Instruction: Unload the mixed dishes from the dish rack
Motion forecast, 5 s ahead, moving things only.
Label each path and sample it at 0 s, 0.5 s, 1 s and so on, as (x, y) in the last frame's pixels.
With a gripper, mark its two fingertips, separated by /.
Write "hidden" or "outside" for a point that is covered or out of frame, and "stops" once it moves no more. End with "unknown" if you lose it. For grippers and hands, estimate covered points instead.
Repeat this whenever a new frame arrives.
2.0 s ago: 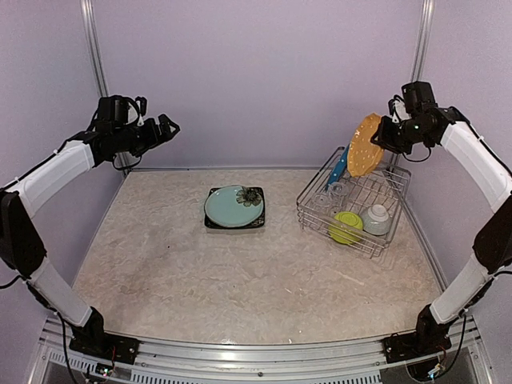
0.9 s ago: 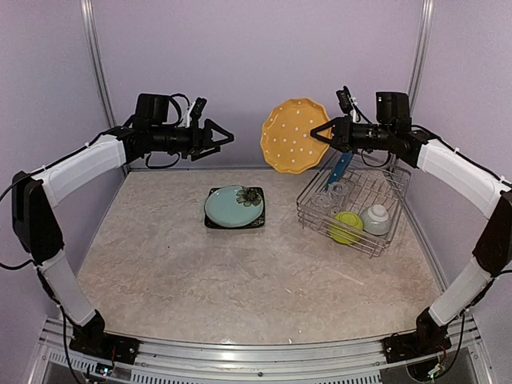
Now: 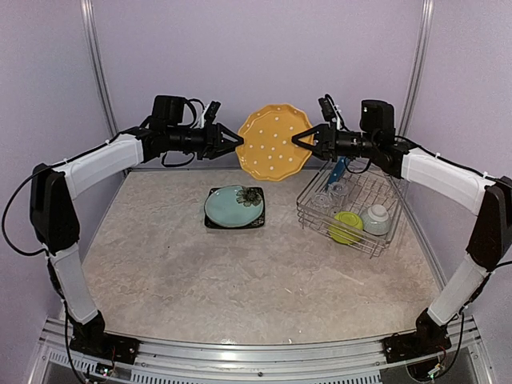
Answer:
yellow dotted plate: (274, 142) (269, 145) (255, 156) (243, 171) (232, 186) (231, 194) (232, 198) (234, 201) stops
robot's left gripper: (238, 147)/(243, 142) (241, 149)/(242, 148) (228, 165)/(228, 164) (205, 174)/(206, 173) (203, 196)/(204, 195) (204, 200)/(205, 199) (206, 204)/(207, 203) (208, 207)/(209, 206) (205, 206)/(216, 199) (193, 188)/(215, 178) (172, 156)/(196, 144)
robot's right gripper: (293, 140)/(294, 143) (290, 140)/(291, 144) (291, 136)/(302, 148) (312, 144)/(333, 155) (318, 144)/(341, 155) (321, 145)/(342, 158) (323, 144)/(343, 157) (322, 142)/(342, 156) (322, 144)/(342, 159) (330, 138)/(353, 149) (355, 121)/(383, 130)

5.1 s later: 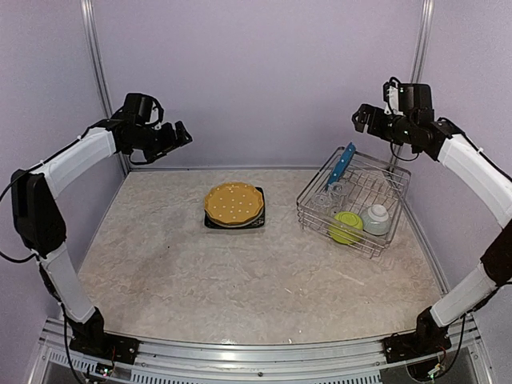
robot's left gripper: (166, 153)/(191, 140) (149, 153)/(175, 139) (144, 146)/(171, 133) stops
robot's right gripper: (354, 118)/(382, 128) (340, 128)/(365, 145) (340, 147)/(358, 164) (336, 150)/(351, 166) (334, 154)/(348, 169) (336, 153)/(347, 165) (339, 155)/(347, 165) (340, 155)/(348, 164) (344, 146)/(352, 155) (344, 145)/(352, 153) (348, 139)/(355, 146)

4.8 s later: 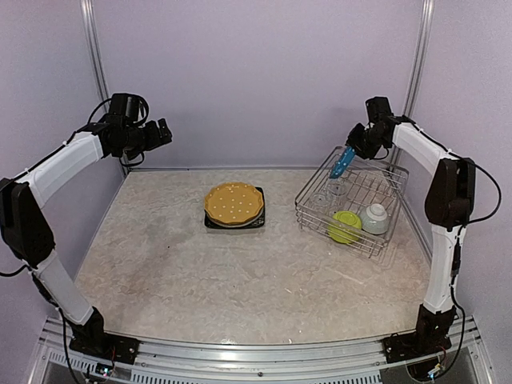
blue dotted plate: (344, 160) (344, 157) (343, 154) (338, 145) (321, 140) (291, 148) (269, 164) (262, 179) (259, 189) (246, 188) (229, 184)
robot's left gripper: (143, 147)/(170, 135) (145, 146)/(171, 134) (145, 146)/(171, 134) (151, 147)/(177, 134) (172, 135)/(191, 125) (207, 140)/(221, 138) (219, 148)/(228, 155) (229, 161)/(234, 166) (233, 170)/(234, 171) (225, 171)/(226, 171) (201, 175)/(201, 175)
robot's right gripper: (346, 143)/(353, 151) (347, 131)/(353, 137) (349, 135)/(354, 141) (352, 127)/(358, 133) (338, 117)/(342, 122) (310, 126)/(312, 130) (291, 138)/(291, 142) (280, 154)/(280, 158) (279, 161)/(280, 165) (281, 151)/(285, 165) (310, 132)/(320, 147)

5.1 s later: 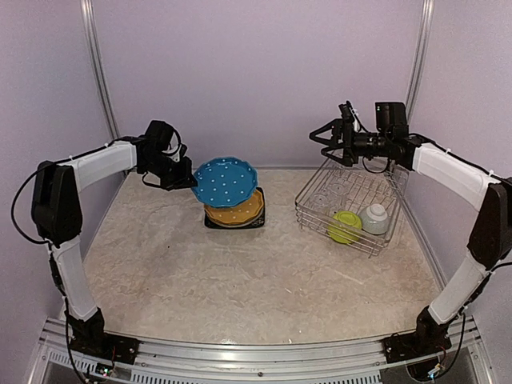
blue dotted plate: (224, 182) (225, 191) (228, 195) (231, 199) stops
robot's left gripper: (196, 184)/(196, 184) (197, 194)/(198, 193) (201, 197)/(202, 197) (203, 200)/(203, 200) (205, 199)/(209, 197) (199, 196)/(203, 194) (202, 195)/(203, 194) (204, 195)/(204, 195) (202, 197)/(207, 194) (187, 159)/(208, 150) (173, 138)/(198, 129)
robot's right gripper: (311, 136)/(322, 152) (312, 144)/(323, 160) (314, 144)/(325, 161) (319, 143)/(329, 160) (321, 141)/(330, 157) (321, 143)/(330, 160) (321, 143)/(330, 160) (321, 143)/(330, 160) (321, 146)/(331, 163) (329, 145)/(347, 156) (352, 169)/(377, 176)

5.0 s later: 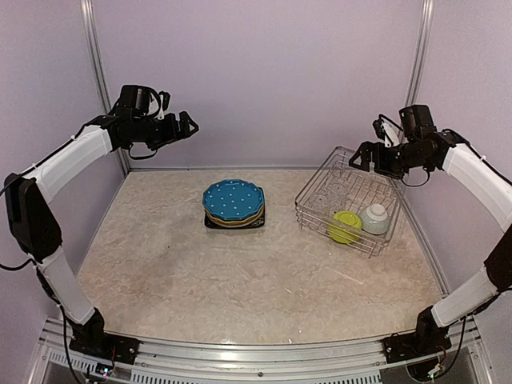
pale ceramic bowl: (374, 219) (374, 219) (374, 219) (374, 219) (374, 219) (375, 219) (375, 216) (374, 209) (369, 193) (355, 177) (335, 169)
robot's left gripper: (173, 138)/(198, 129) (177, 145)/(202, 136) (178, 147)/(203, 139) (177, 146)/(203, 139) (176, 146)/(202, 139) (176, 146)/(202, 139) (176, 147)/(202, 141) (176, 146)/(202, 140) (193, 140)/(216, 135) (251, 164)/(266, 157) (280, 171)/(290, 162)
robot's right gripper: (350, 163)/(374, 170) (357, 194)/(384, 199) (361, 205)/(387, 208) (366, 211)/(387, 213) (371, 211)/(386, 211) (372, 213)/(386, 212) (373, 211)/(385, 210) (374, 202)/(386, 201) (371, 185)/(383, 186) (362, 169)/(372, 173) (344, 163)/(353, 169)

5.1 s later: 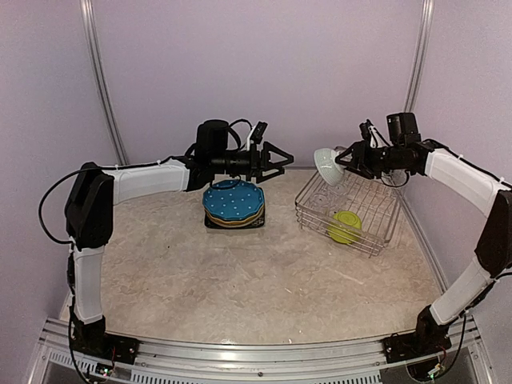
pale ceramic bowl: (330, 166) (308, 160) (300, 156) (280, 156) (244, 158) (196, 169) (158, 199) (165, 209) (172, 215) (173, 216) (186, 211)
robot's left gripper: (284, 171)/(292, 160) (290, 167)/(294, 157) (293, 157)/(293, 153) (289, 153)/(289, 153) (256, 153)/(256, 153) (196, 162)/(196, 162) (169, 192)/(170, 192) (180, 205)/(180, 205) (186, 210)/(187, 210) (186, 214)/(189, 213) (183, 208)/(191, 208)
robot's right gripper: (336, 160)/(345, 166) (316, 154)/(324, 161) (308, 151)/(314, 158) (305, 151)/(311, 160) (309, 143)/(320, 157) (314, 145)/(329, 156) (317, 154)/(334, 163) (318, 157)/(336, 165) stops

